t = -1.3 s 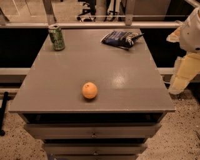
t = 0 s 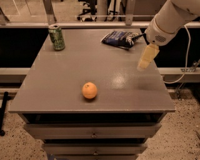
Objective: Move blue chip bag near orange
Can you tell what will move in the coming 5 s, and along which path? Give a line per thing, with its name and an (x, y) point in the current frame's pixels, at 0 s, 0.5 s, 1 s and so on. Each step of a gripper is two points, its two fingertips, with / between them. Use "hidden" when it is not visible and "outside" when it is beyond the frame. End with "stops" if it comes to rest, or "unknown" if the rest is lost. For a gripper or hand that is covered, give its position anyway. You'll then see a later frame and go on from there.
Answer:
blue chip bag: (121, 39) (121, 39) (121, 39) (121, 39) (121, 39) (119, 39) (117, 38) (117, 36) (116, 35) (115, 38) (113, 42)
robot gripper: (140, 69)/(145, 35) (137, 68)/(145, 35) (130, 59)/(141, 31) (125, 52)/(137, 29) (118, 48)/(131, 29) (119, 44)/(128, 31) (120, 41)/(125, 32) (121, 37)/(124, 32) (121, 35)/(124, 31) (120, 37)/(123, 32) (118, 41)/(121, 36)

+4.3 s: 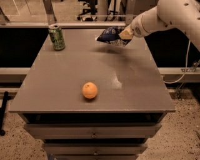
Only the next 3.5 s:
blue chip bag: (115, 36) (113, 40) (111, 48) (111, 57) (114, 68) (111, 75) (110, 75) (109, 75)
robot gripper: (120, 36)/(123, 31) (119, 40)/(122, 35) (117, 47)/(120, 41) (117, 56)/(121, 50) (120, 67)/(123, 60) (118, 75)/(121, 68) (114, 81)/(123, 66) (112, 86)/(125, 62)

